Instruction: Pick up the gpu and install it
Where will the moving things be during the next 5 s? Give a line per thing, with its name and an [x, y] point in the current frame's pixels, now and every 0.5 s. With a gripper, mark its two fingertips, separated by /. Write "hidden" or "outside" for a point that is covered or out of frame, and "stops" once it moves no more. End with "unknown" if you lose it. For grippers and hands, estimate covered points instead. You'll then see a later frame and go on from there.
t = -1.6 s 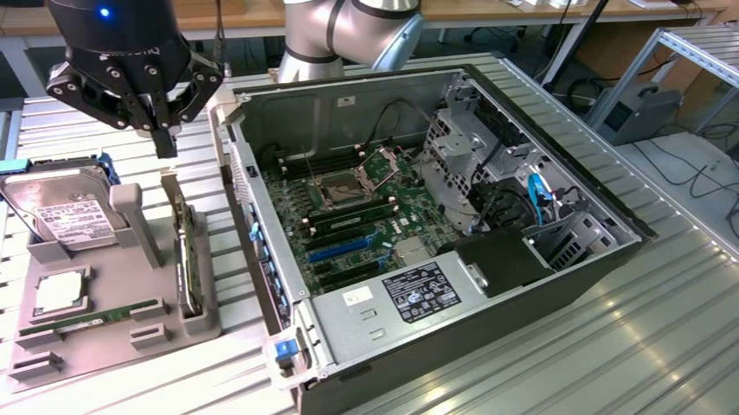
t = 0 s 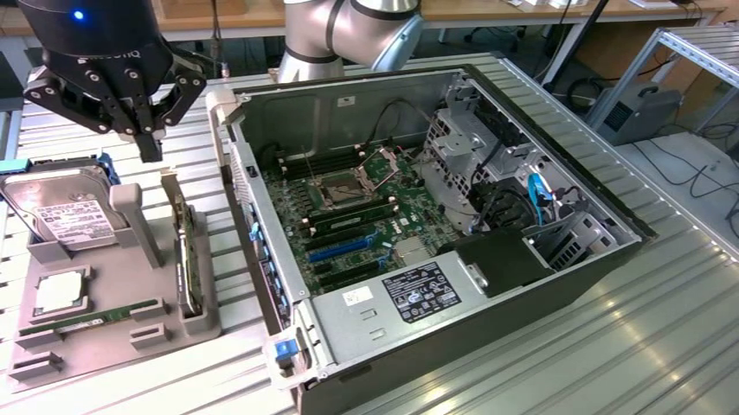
gripper: [154, 157]/[153, 157] [153, 160]/[152, 160] [152, 163]/[151, 163] [151, 165]/[151, 166] [151, 167]/[150, 168] [150, 169]/[150, 169] [151, 171]/[150, 171] [151, 173]/[150, 173] stops

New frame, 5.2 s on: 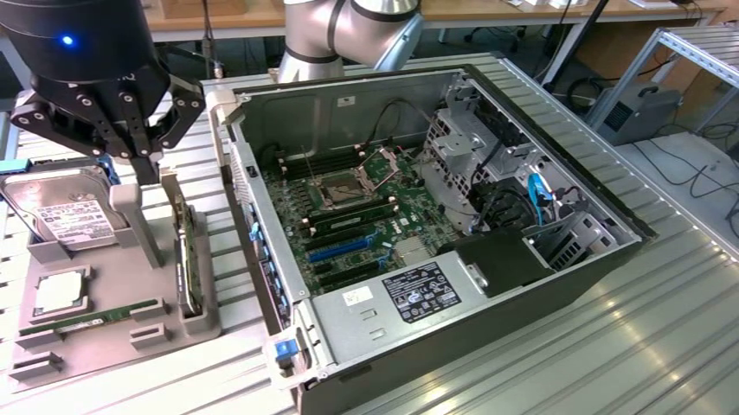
gripper: [151, 179]/[151, 179] [151, 181]/[151, 181] [152, 184]/[151, 184] [152, 186]/[151, 186] [152, 188]/[151, 188] [152, 191]/[152, 191] [153, 194]/[152, 194] stops

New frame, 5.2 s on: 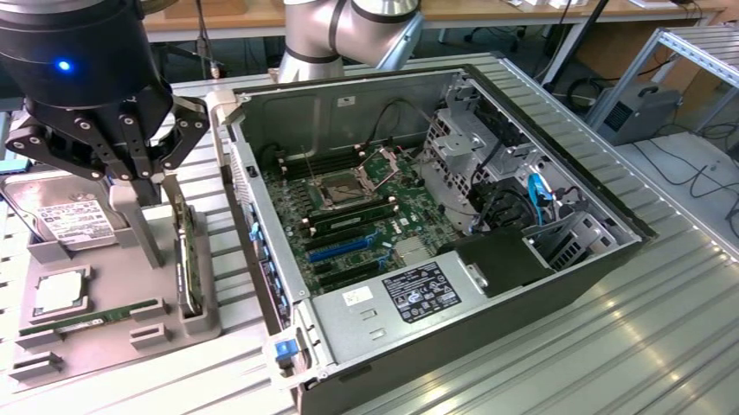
gripper: [153, 199]/[152, 199] [163, 197]/[142, 201] [172, 195]/[132, 202] [172, 195]/[132, 202] [172, 197]/[133, 204] [173, 200]/[135, 207] [174, 201]/[135, 208] stops

